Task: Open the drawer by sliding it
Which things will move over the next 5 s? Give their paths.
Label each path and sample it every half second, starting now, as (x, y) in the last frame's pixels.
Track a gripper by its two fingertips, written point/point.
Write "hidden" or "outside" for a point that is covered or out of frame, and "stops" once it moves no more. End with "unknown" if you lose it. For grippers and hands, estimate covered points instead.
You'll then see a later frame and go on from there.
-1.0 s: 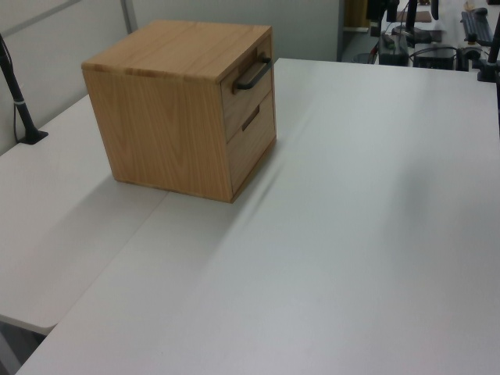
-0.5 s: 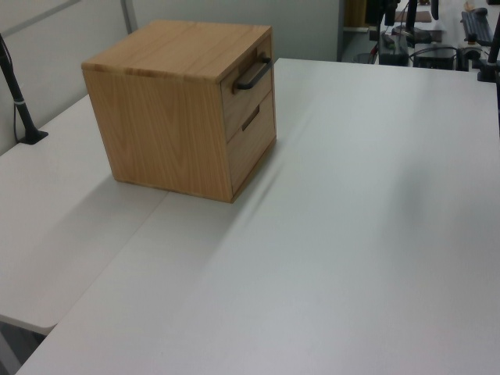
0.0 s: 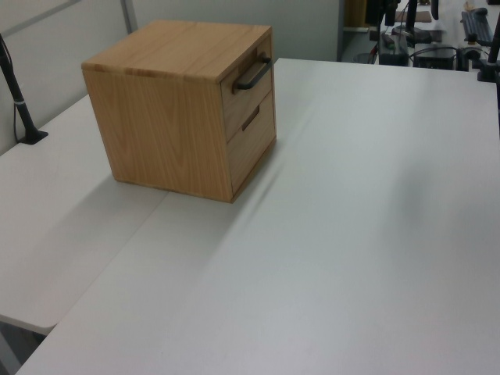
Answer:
gripper: (390, 26)/(375, 40) (393, 25)/(378, 39) (393, 28)/(378, 42) (382, 43)/(370, 59) (387, 37)/(375, 53) (388, 40)/(375, 56) (369, 33)/(358, 49) (348, 33)/(350, 50) (334, 35)/(347, 52) (313, 22)/(335, 44) (285, 39)/(308, 60)

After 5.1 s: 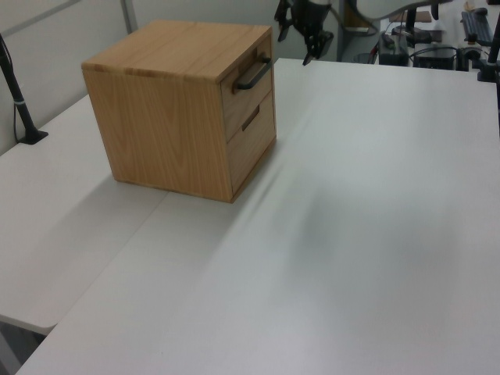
wooden drawer with black handle: (212, 85) (212, 85) (212, 85) (213, 85) (213, 85) (214, 85) (218, 86) (233, 88) (255, 90) (275, 93) (285, 94)
gripper: (282, 41)/(304, 63) (265, 59)/(285, 79) (260, 67)/(279, 84) (259, 72)/(270, 82) (257, 74)/(269, 84) (254, 79)/(264, 89) (254, 81)/(261, 87) (270, 90)/(275, 95) (292, 93)/(297, 98) (317, 97)/(322, 101) (326, 84)/(342, 99)

